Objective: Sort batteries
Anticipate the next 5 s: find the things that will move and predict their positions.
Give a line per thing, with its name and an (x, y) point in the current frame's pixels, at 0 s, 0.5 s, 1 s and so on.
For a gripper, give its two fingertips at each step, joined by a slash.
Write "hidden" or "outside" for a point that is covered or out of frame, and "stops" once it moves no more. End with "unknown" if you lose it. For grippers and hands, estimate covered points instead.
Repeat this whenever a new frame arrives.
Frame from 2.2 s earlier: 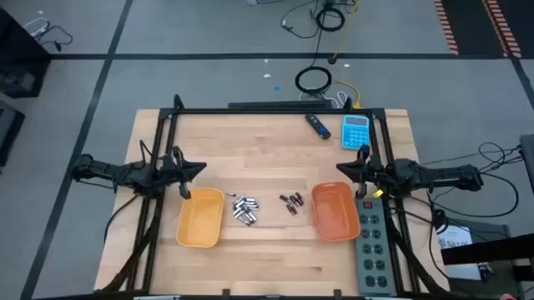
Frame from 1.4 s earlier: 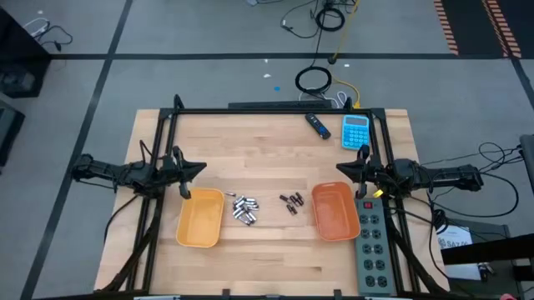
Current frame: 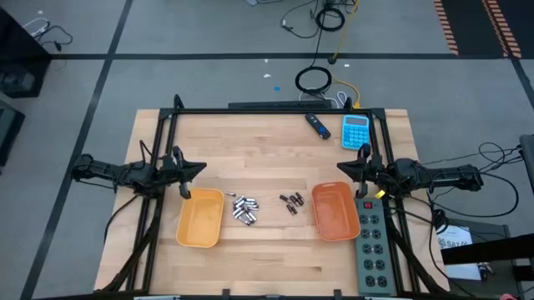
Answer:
robot's left gripper: (207, 165)/(207, 165) (205, 159)/(205, 160) (203, 156)/(204, 157) (202, 153)/(202, 154) (202, 155)/(203, 155) (202, 153)/(202, 154) (203, 155)/(203, 156) (218, 161)/(220, 165) (237, 173)/(238, 181) (244, 190)/(243, 198) (231, 190)/(231, 197)
robot's right gripper: (337, 165)/(337, 164) (336, 168)/(336, 167) (335, 179)/(334, 179) (331, 178)/(331, 178) (332, 170)/(332, 170) (335, 165)/(335, 165) (329, 166)/(329, 165) (301, 172)/(302, 166) (291, 175)/(292, 168) stops

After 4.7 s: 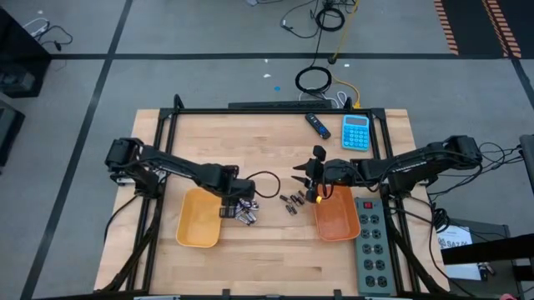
robot's left gripper: (236, 191)/(235, 198) (228, 187)/(227, 194) (231, 188)/(230, 195) (230, 191)/(228, 197) (230, 191)/(229, 192) (227, 185)/(227, 186) (227, 203)/(227, 204) (192, 207)/(192, 209) (196, 204)/(196, 210) (197, 202)/(198, 211) (194, 197)/(194, 207)

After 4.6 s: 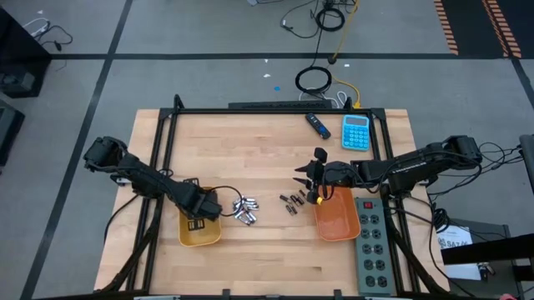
yellow tray: (199, 217) (198, 212) (197, 207) stops
robot's left gripper: (197, 201)/(198, 211) (193, 198)/(193, 208) (191, 187)/(191, 197) (183, 183)/(183, 193) (233, 186)/(234, 196) (247, 209)/(246, 220) (247, 217)/(244, 227) (247, 218)/(243, 228) (244, 224)/(243, 227) (240, 218)/(239, 220) (210, 206)/(210, 208)
robot's right gripper: (293, 177)/(295, 170) (293, 177)/(295, 170) (293, 177)/(295, 170) (293, 177)/(295, 170) (293, 179)/(294, 172) (299, 182)/(301, 175) stops

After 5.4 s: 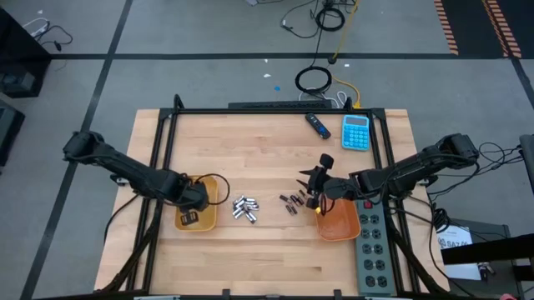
robot's left gripper: (192, 203)/(192, 205) (192, 195)/(194, 205) (234, 195)/(236, 206) (235, 188)/(238, 198) (238, 192)/(241, 201) (237, 193)/(239, 202) (240, 193)/(240, 195) (215, 208)/(215, 210) (194, 201)/(195, 205) (193, 194)/(195, 200) (230, 193)/(232, 200)

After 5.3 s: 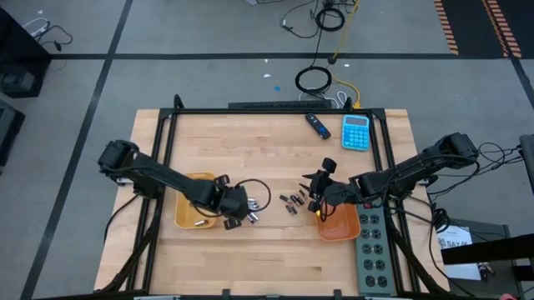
robot's left gripper: (236, 198)/(238, 205) (238, 199)/(240, 206) (239, 200)/(241, 207) (239, 203)/(239, 205) (233, 190)/(234, 192) (203, 195)/(204, 198) (199, 182)/(202, 191) (243, 197)/(243, 206) (239, 202)/(240, 212) stops

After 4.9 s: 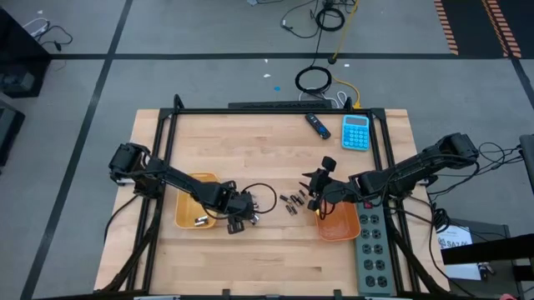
robot's left gripper: (240, 204)/(241, 213) (237, 205)/(237, 208) (235, 191)/(236, 193) (196, 193)/(199, 199) (225, 195)/(230, 206) (239, 211)/(243, 222) (241, 210)/(244, 221) (241, 216)/(241, 218) (225, 204)/(226, 206) (194, 193)/(197, 201) (231, 190)/(233, 201)
robot's right gripper: (299, 181)/(302, 174) (299, 181)/(302, 174) (299, 181)/(302, 174) (299, 187)/(302, 180) (298, 188)/(301, 182) (300, 193)/(303, 186) stops

